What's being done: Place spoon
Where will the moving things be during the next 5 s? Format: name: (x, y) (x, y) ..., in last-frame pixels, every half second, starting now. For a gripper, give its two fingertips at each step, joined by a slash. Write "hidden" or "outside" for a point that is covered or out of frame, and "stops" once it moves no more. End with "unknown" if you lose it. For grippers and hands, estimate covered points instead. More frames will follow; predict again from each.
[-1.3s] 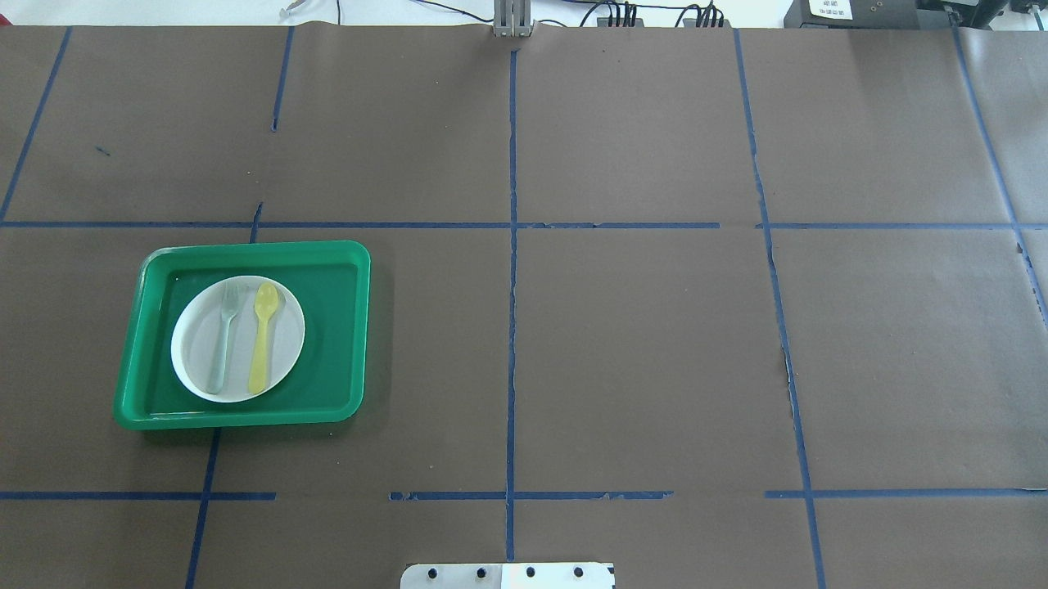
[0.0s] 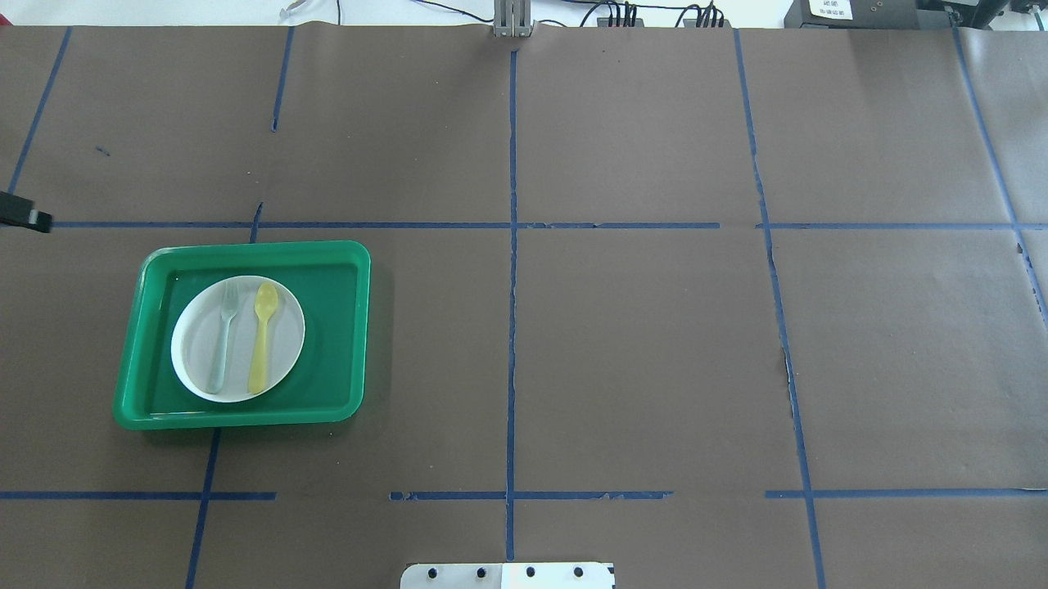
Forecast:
yellow plastic spoon: (262, 334) (262, 334) (262, 334) (262, 334) (262, 334) (262, 334) (263, 333) (268, 328) (302, 318) (321, 320) (327, 322)
robot's left gripper: (30, 224)/(94, 228) (189, 274)/(248, 273) (235, 302)/(273, 301) (248, 319)/(280, 319) (254, 332)/(281, 331) (252, 335)/(276, 333) (256, 335)/(269, 335) (252, 329)/(263, 328) (287, 319)/(298, 318) (315, 319)/(328, 317) (280, 301)/(331, 296)

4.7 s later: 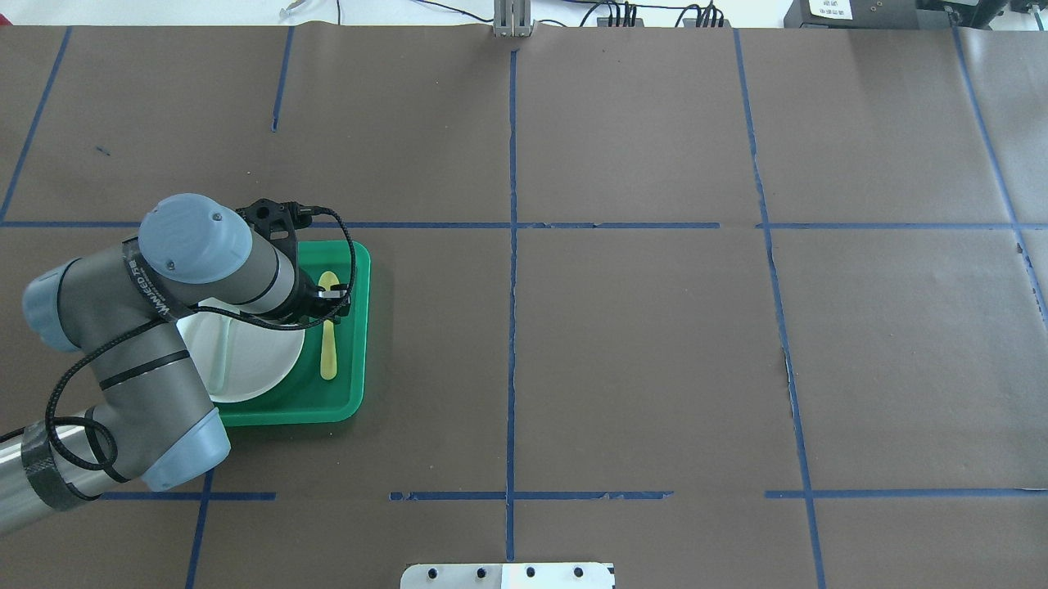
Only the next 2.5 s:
robot's left gripper: (308, 318)/(334, 315) (227, 266)/(292, 266) outside/(34, 188) outside outside outside

